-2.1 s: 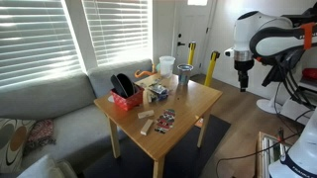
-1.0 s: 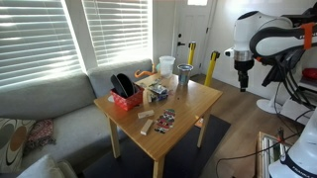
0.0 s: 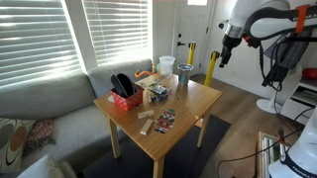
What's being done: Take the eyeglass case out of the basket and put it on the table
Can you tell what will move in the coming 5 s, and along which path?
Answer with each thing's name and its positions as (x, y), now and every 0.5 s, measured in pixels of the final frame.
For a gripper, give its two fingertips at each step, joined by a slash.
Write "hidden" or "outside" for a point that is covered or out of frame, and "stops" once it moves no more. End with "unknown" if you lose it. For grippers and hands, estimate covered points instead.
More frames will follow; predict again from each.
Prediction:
gripper: (222, 57)/(221, 67) (193, 45)/(195, 56) (188, 48)/(190, 58) (175, 61)/(178, 67) (163, 60)/(164, 67) (162, 61)/(160, 66) (148, 66)/(139, 69) (138, 75)/(129, 78) (135, 77)/(131, 78) (133, 76)/(133, 76) (131, 64)/(128, 65)

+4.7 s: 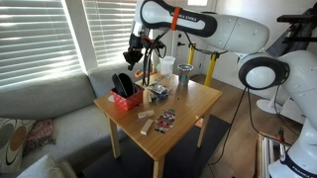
black eyeglass case: (124, 87) (124, 87) (124, 87) (123, 86) (118, 77) (114, 68) (107, 66) (97, 74) (94, 84) (109, 97) (117, 105)
gripper: (131, 70)/(131, 70) (133, 69)/(127, 70) (133, 70)/(124, 71) (129, 78)/(120, 79) (124, 80)/(121, 81) (117, 67)/(116, 67) (116, 59)/(114, 59) (104, 74)/(102, 73) (105, 76)/(103, 76) (128, 90)/(126, 90) (133, 99)/(131, 99)

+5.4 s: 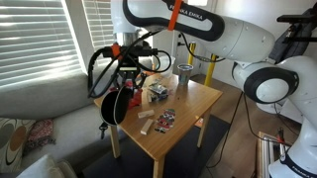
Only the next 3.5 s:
black eyeglass case: (116, 105) (109, 97) (103, 88) (118, 77) (133, 66) (145, 62) (147, 71) (150, 81)
gripper: (134, 98)/(131, 98) (128, 88)/(126, 87) (123, 88)/(121, 88) (125, 84)/(124, 83) (145, 61)/(144, 61) (156, 69)/(155, 68) (155, 82)/(154, 82) (156, 80)/(155, 80)

